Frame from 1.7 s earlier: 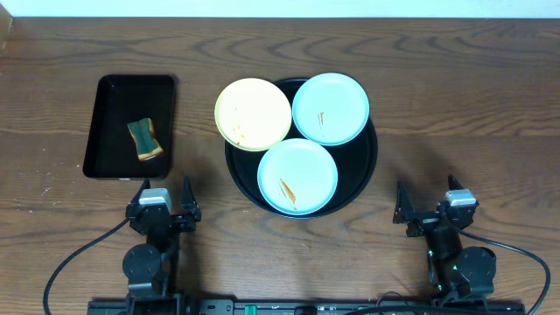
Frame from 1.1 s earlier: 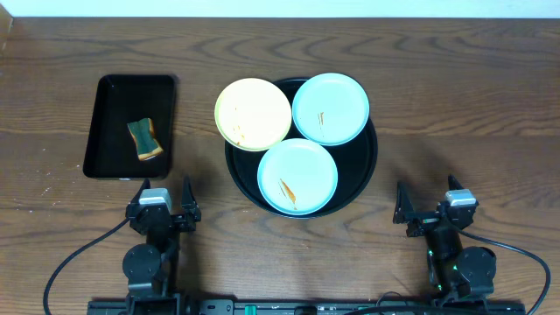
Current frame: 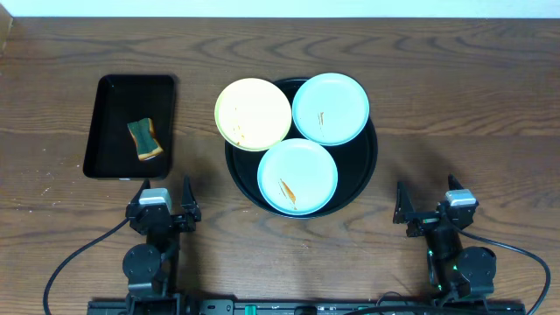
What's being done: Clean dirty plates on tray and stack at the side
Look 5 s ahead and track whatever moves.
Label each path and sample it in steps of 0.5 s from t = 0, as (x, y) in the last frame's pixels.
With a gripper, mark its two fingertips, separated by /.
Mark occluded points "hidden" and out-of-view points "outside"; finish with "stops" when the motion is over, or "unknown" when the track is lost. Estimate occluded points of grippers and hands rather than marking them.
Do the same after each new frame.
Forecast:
robot's left gripper: (150, 181)/(185, 178) (150, 181)/(185, 178) (150, 181)/(185, 177) (160, 177)/(195, 178) (159, 153)/(196, 155) (152, 128)/(190, 126) (158, 123)/(194, 118) (120, 114)/(149, 97) (128, 132)/(154, 118) (131, 146)/(156, 136) (145, 141)/(146, 141)
robot's right gripper: (400, 182)/(447, 176) (400, 182)/(447, 176) (401, 181)/(448, 176) (391, 183)/(436, 172) (388, 178)/(432, 160) (373, 127)/(414, 114) (362, 120)/(398, 109) (361, 121)/(397, 111) (362, 128)/(398, 119) stops

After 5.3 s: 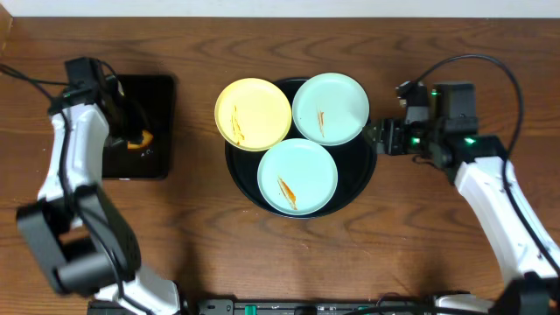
green and orange sponge: (137, 135) (174, 143) (219, 149) (249, 154) (271, 165) (282, 176) (283, 180) (279, 186) (278, 198) (292, 196) (288, 180)
yellow plate: (253, 115) (253, 115) (253, 114) (254, 110) (256, 103) (255, 104) stops
robot's left gripper: (134, 128)/(136, 128) (173, 135)/(174, 135) (221, 141)/(223, 140) (250, 144)/(252, 144) (268, 154)/(270, 154) (277, 174)/(279, 173) (286, 165)/(288, 165) (284, 183)/(286, 183) (274, 199)/(276, 200) (292, 203)/(293, 203) (293, 173)/(295, 173)
robot's right gripper: (362, 131)/(386, 130) (331, 155)/(348, 155) (329, 167)/(336, 168) (329, 171)/(329, 171) (333, 178)/(333, 178) stops

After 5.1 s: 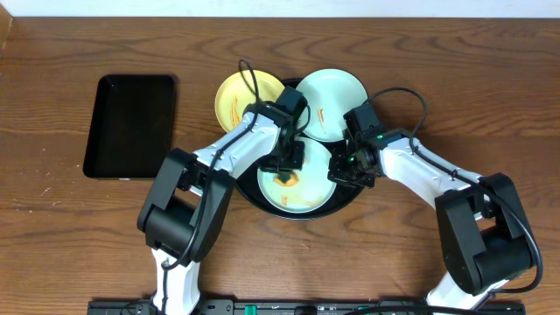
green and orange sponge: (286, 176) (287, 171) (288, 166) (273, 182) (291, 174) (275, 162) (261, 148) (251, 147) (242, 147) stops
light blue plate with thick smear: (297, 174) (297, 174) (297, 174) (297, 174) (297, 174) (297, 173) (296, 172) (294, 172) (292, 172) (289, 171) (286, 170)
yellow plate: (253, 107) (253, 107) (253, 107) (253, 107) (253, 107) (253, 107) (254, 106) (255, 104) (257, 102) (260, 99) (263, 97)
robot's left gripper: (285, 170)/(287, 170) (284, 189)/(286, 189) (296, 165)/(297, 165) (266, 180)/(268, 180) (301, 166)/(303, 166) (265, 143)/(267, 143) (256, 137)/(258, 136) (232, 138)/(234, 137) stops
robot's right gripper: (333, 178)/(333, 178) (333, 178)/(333, 178) (333, 178)/(333, 178) (333, 178)/(333, 178) (333, 178)/(333, 178) (333, 177)/(333, 177) (331, 169)/(331, 169) (335, 148)/(335, 148) (332, 149)/(341, 149) (319, 165)/(330, 166) (321, 166)/(321, 166)

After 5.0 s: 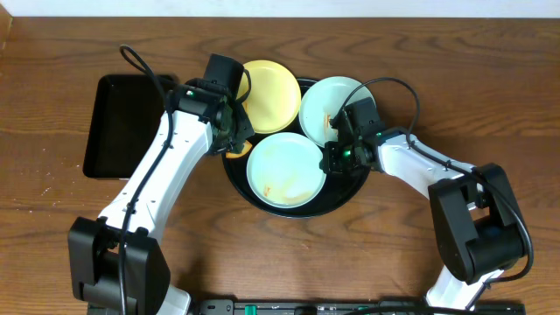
green and orange sponge: (238, 146) (238, 146) (238, 146) (227, 144) (219, 143) stops
light blue plate with thick smear: (286, 170) (284, 169) (283, 169) (283, 169) (283, 169) (283, 168) (283, 166) (289, 157) (307, 136) (319, 130) (322, 143)
robot's left gripper: (231, 137)/(233, 137) (231, 137)/(233, 137) (231, 138)/(233, 137) (222, 136)/(224, 135) (211, 134)/(213, 133) stops
robot's right gripper: (322, 165)/(322, 165) (330, 151)/(330, 151) (337, 151)/(346, 151) (316, 159)/(324, 158) (317, 166)/(324, 164) (320, 162)/(320, 162) (319, 161)/(319, 161) (321, 150)/(321, 150) (342, 113)/(342, 113) (341, 107)/(341, 107) (335, 108)/(335, 108)

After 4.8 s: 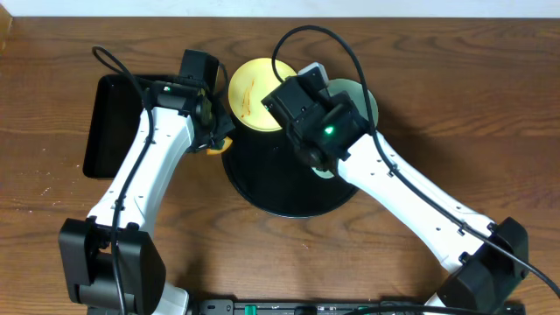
green and orange sponge: (219, 143) (220, 143) (229, 142) (243, 141) (247, 141) (260, 142) (272, 144) (288, 173) (291, 182) (291, 191) (288, 190)
light blue plate with thick smear: (322, 136) (323, 155) (324, 166) (324, 166) (322, 166) (313, 163) (304, 160) stops
robot's left gripper: (211, 134)/(213, 133) (211, 134)/(213, 133) (230, 134)/(232, 133) (239, 132)/(240, 131) (239, 131)/(241, 130) (239, 131)/(241, 130) (267, 133)/(269, 133) (287, 163)/(289, 163) (289, 176)/(291, 176) (289, 184)/(291, 184) (286, 186)/(287, 186)
robot's right gripper: (338, 107)/(338, 107) (331, 115)/(331, 115) (353, 138)/(373, 136) (350, 155)/(368, 155) (343, 158)/(360, 160) (345, 163)/(345, 163) (338, 162)/(338, 162) stops

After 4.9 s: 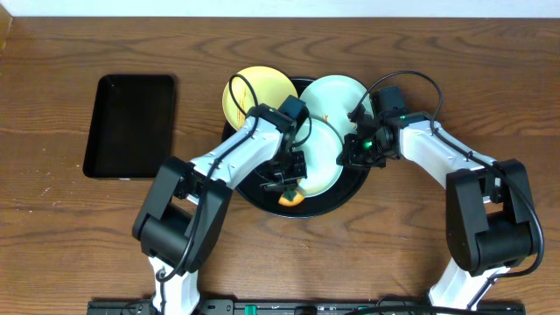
green and orange sponge: (291, 194) (276, 172) (277, 191) (278, 154) (280, 118) (252, 112) stops
light blue plate with thick smear: (304, 157) (304, 155) (304, 161) (304, 159) (304, 157) (319, 129) (319, 129) (320, 131) (333, 127) (400, 119) (447, 129)
robot's left gripper: (289, 190)/(291, 189) (272, 166)/(274, 166) (273, 189)/(274, 189) (306, 191)/(307, 190) (278, 116)/(280, 115) (250, 111)/(252, 110) stops
robot's right gripper: (339, 161)/(339, 161) (338, 161)/(338, 161) (338, 161)/(338, 161) (338, 161)/(338, 161) (340, 157)/(340, 157) (365, 122)/(365, 122) (350, 122)/(350, 122) (351, 122)/(351, 122) (354, 123)/(354, 123) (447, 114)/(447, 114) (488, 143)/(488, 143)

